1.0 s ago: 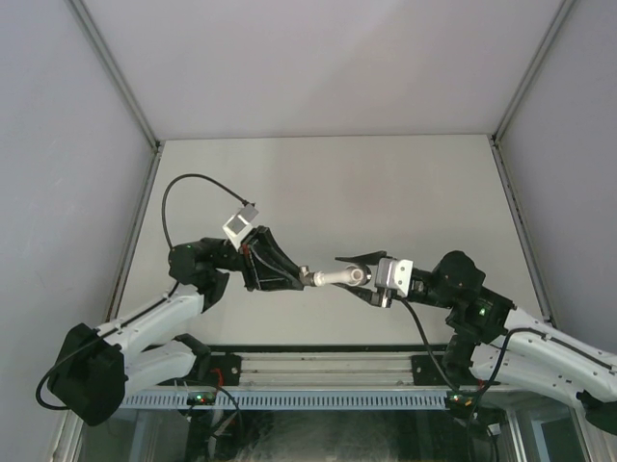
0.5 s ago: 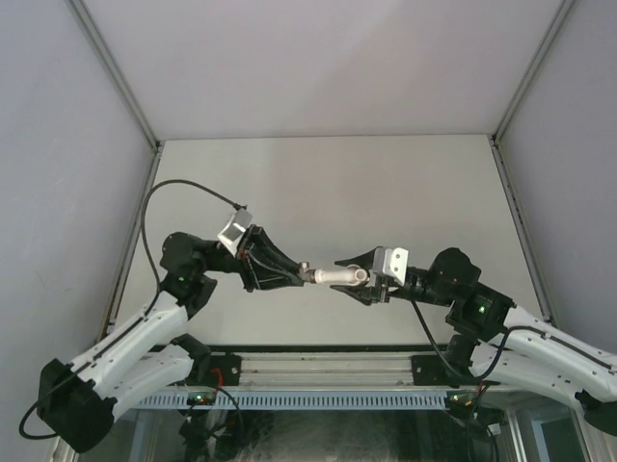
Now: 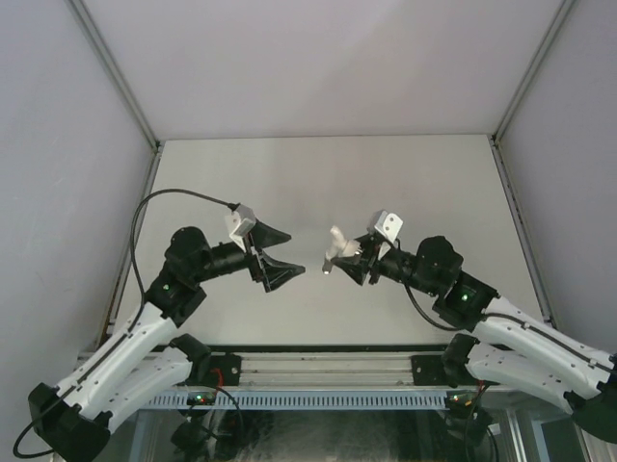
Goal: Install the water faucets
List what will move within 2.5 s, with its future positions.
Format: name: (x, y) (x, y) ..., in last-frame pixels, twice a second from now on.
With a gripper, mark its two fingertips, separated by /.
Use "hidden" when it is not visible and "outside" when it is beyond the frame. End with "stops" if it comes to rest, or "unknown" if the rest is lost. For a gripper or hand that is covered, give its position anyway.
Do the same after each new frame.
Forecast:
white plastic faucet: (342, 246) (348, 247) (342, 253) (344, 243) (337, 243) (329, 242)
metal pipe fitting: (328, 266) (346, 275) (344, 283) (348, 273) (344, 271) (340, 269)
robot's left gripper: (291, 238)/(304, 267) (250, 226)/(277, 243) (243, 225)/(271, 239) (242, 225)/(270, 239) (239, 226)/(268, 239) (225, 231)/(256, 240)
robot's right gripper: (334, 257)/(341, 244) (346, 260)/(356, 256) (338, 266)/(347, 264) (343, 257)/(353, 255) (342, 248)/(354, 246) (340, 243)/(358, 240)

